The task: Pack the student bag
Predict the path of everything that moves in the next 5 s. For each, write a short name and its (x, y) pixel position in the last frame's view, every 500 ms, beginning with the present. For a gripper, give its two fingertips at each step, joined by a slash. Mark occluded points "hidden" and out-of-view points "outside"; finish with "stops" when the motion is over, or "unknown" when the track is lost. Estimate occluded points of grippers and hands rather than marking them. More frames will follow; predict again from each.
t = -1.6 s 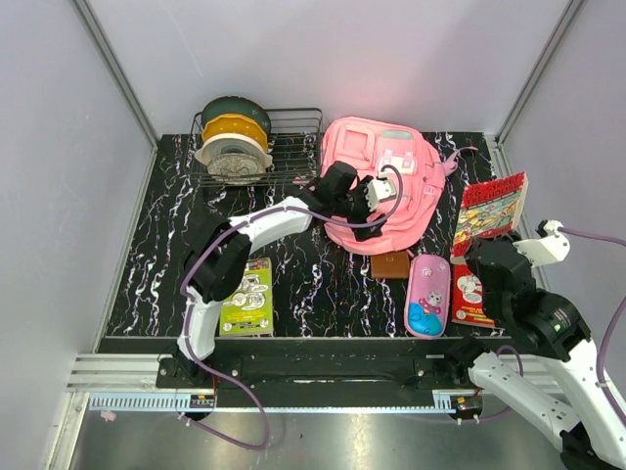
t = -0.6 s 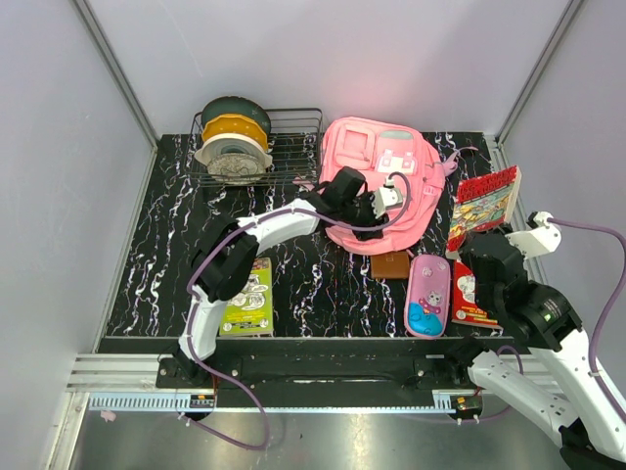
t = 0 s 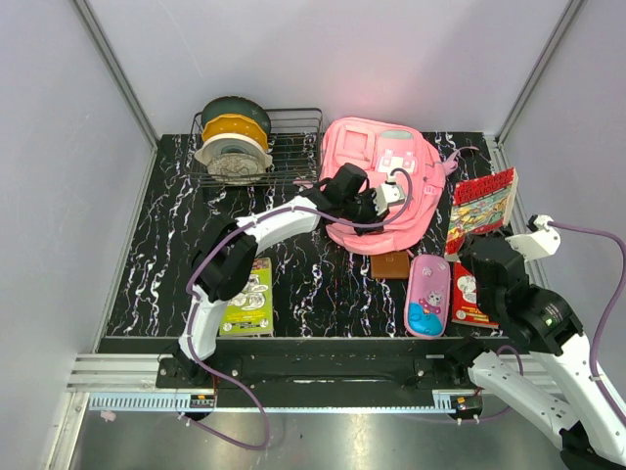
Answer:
pink backpack: (381, 185) (381, 185) (381, 185) (381, 185) (381, 188) (381, 192) (380, 195) (379, 198) stops
red book with colourful illustration: (481, 214) (481, 215) (475, 218) (447, 228) (410, 234) (389, 224) (385, 204) (383, 184) (382, 180) (381, 185) hidden
robot's left gripper: (382, 227)/(383, 229) (382, 227)/(384, 234) (382, 230)/(382, 230) (387, 195)/(387, 195) (390, 166)/(390, 166) (387, 176)/(387, 176) (387, 174)/(387, 174) (386, 172)/(386, 172) (386, 171)/(386, 171) (381, 164)/(381, 164) (379, 169)/(379, 169)
robot's right gripper: (469, 235)/(474, 240) (469, 237)/(475, 241) (469, 237)/(475, 242) (446, 247)/(451, 251) (403, 256)/(407, 259) (384, 238)/(387, 242) (375, 209)/(376, 214) (376, 190)/(376, 194) (372, 179)/(373, 200) (366, 178)/(370, 202) (359, 207)/(369, 224)

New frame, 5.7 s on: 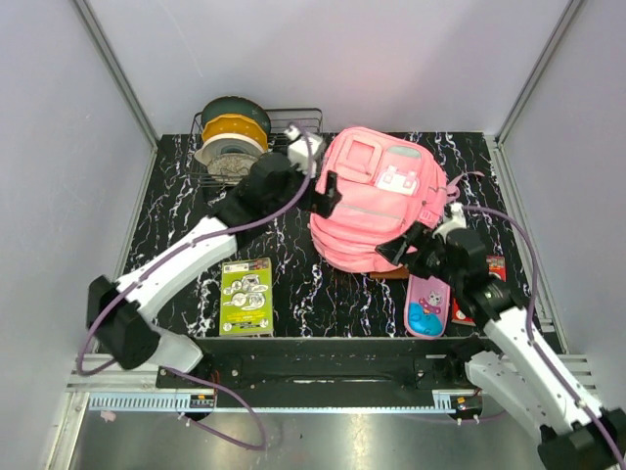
lime green book: (246, 297) (246, 297) (248, 297) (254, 298) (257, 298) (258, 297) (259, 296) (259, 295) (261, 287) (272, 269) (284, 256)
robot's left gripper: (309, 179)/(339, 194) (212, 243)/(242, 232) (222, 289)/(243, 270) (233, 285)/(250, 268) (237, 286)/(247, 276) (238, 285)/(244, 280) (239, 282)/(243, 278) (240, 280)/(244, 276) (237, 259)/(255, 250) (240, 220)/(258, 218) (268, 213)/(278, 216)
robot's right gripper: (378, 248)/(397, 257) (327, 260)/(348, 263) (287, 277)/(307, 279) (276, 283)/(292, 286) (275, 287)/(287, 290) (275, 285)/(285, 288) (276, 284)/(283, 286) (277, 284)/(282, 285) (278, 278)/(279, 278) (287, 261)/(288, 260) (305, 244)/(307, 244)

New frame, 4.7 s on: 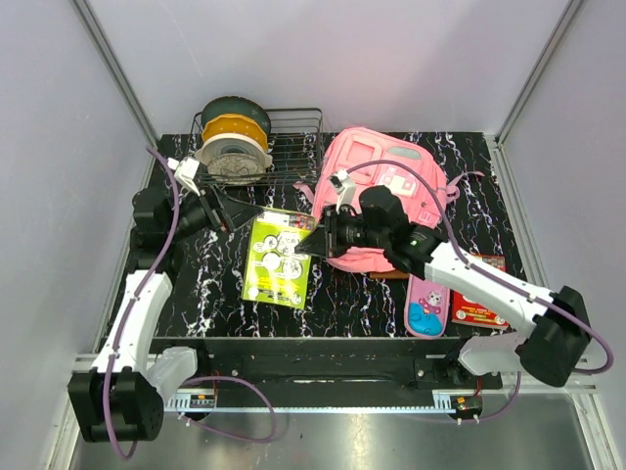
lime green book: (280, 258) (289, 254) (295, 257) (300, 245) (301, 198) (314, 183) (314, 191) (322, 194) (373, 203) (462, 220) (468, 211)
robot's left gripper: (247, 206)/(262, 208) (285, 215)/(292, 224) (299, 225)/(300, 227) (302, 216)/(304, 217) (288, 166)/(290, 165) (296, 155)/(297, 153) (296, 166)/(297, 164) (298, 167)/(298, 166) (293, 174)/(312, 175) (336, 215)/(356, 236) (362, 239)/(373, 260)
robot's right gripper: (299, 248)/(301, 247) (309, 244)/(311, 244) (314, 248)/(315, 247) (318, 235)/(341, 228) (333, 235)/(351, 243) (323, 220)/(333, 231) (320, 214)/(327, 221) (322, 215)/(324, 217) (380, 217)/(384, 221) (459, 230)/(463, 237) (463, 222)/(468, 228)

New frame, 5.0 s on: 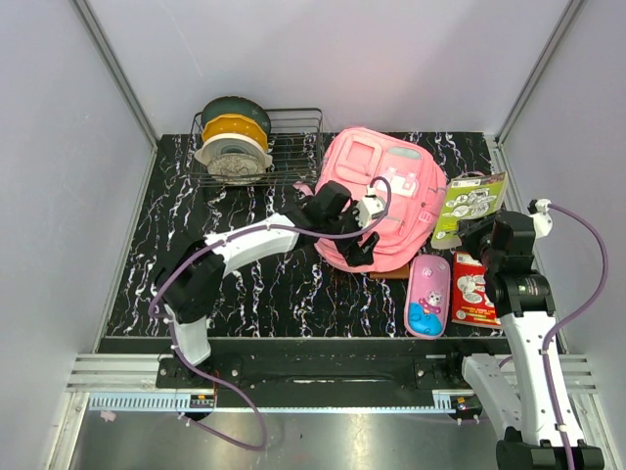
pink backpack: (378, 200) (378, 200) (378, 200) (378, 198) (379, 199) (379, 200) (378, 200) (378, 199) (383, 205) (384, 209) (382, 212)
lime green book: (468, 211) (461, 215) (458, 217) (460, 221) (457, 226) (455, 230) (439, 236) (405, 241) (398, 227) (389, 211) (383, 198)
robot's left gripper: (362, 241)/(373, 261) (365, 244)/(372, 255) (367, 252)/(369, 256) (370, 245)/(370, 245) (369, 238)/(371, 240) (373, 234)/(373, 234) (375, 188)/(375, 188) (384, 172)/(384, 172) (397, 184)/(397, 184) stops
robot's right gripper: (462, 223)/(467, 229) (454, 227)/(459, 234) (452, 229)/(457, 235) (454, 234)/(458, 240) (452, 244)/(456, 250) (450, 244)/(455, 251) (440, 249)/(443, 255) (405, 252)/(407, 257) (404, 231)/(405, 237) (388, 217)/(390, 223) (383, 197)/(385, 205)

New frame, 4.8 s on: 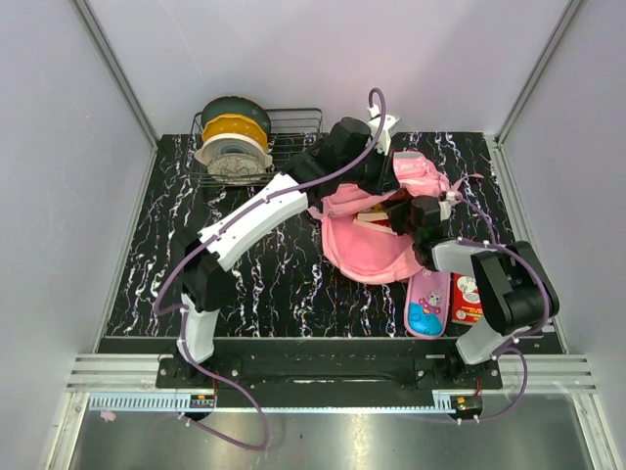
pink backpack: (382, 211) (381, 212) (379, 212) (378, 211) (377, 211) (373, 205) stops
red book with colourful illustration: (383, 203) (383, 203) (381, 203) (380, 200) (377, 201) (372, 197) hidden hidden hidden hidden hidden
red book with white bubbles: (480, 290) (480, 290) (480, 290) (480, 290) (480, 290) (480, 290) (480, 290) (480, 290) (480, 290) (477, 285) (467, 283)
robot's left gripper: (399, 185)/(399, 185) (396, 185)/(396, 185) (391, 182)/(391, 182) (386, 179)/(386, 179) (385, 183)/(385, 183) (354, 186)/(354, 186) (343, 184)/(365, 194) (434, 195)/(447, 208) (442, 224)/(458, 233) (447, 234)/(464, 242) (440, 245)/(457, 252)
robot's right gripper: (383, 202)/(385, 208) (377, 189)/(384, 207) (373, 198)/(385, 221) (368, 201)/(381, 223) (378, 224)/(394, 243) (406, 241)/(424, 263) (476, 225)/(493, 255) (498, 265)/(511, 298) (502, 272)/(514, 303) (496, 267)/(505, 294) (482, 260)/(490, 284)

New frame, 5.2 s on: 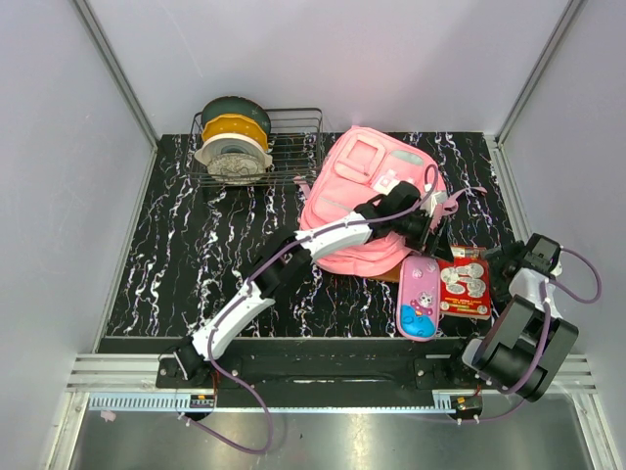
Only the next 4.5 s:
red book with white bubbles: (463, 282) (458, 284) (456, 285) (455, 284) (454, 278) (453, 274) (459, 270) (464, 248) (452, 215) (429, 209)
pink and blue pencil case: (419, 298) (412, 300) (410, 301) stops
robot's left gripper: (434, 254)/(453, 260) (429, 260)/(450, 267) (422, 256)/(446, 266) (429, 259)/(451, 266) (428, 254)/(450, 259) (431, 255)/(452, 260) (427, 256)/(449, 262) (423, 202)/(444, 209) (386, 183)/(406, 185) (380, 184)/(395, 187)
robot's right gripper: (480, 258)/(489, 285) (472, 261)/(482, 288) (471, 260)/(482, 288) (468, 262)/(479, 288) (467, 260)/(476, 278) (458, 253)/(463, 264) (470, 258)/(470, 259) (477, 234)/(477, 236) (462, 201)/(462, 202) (434, 192)/(434, 193)

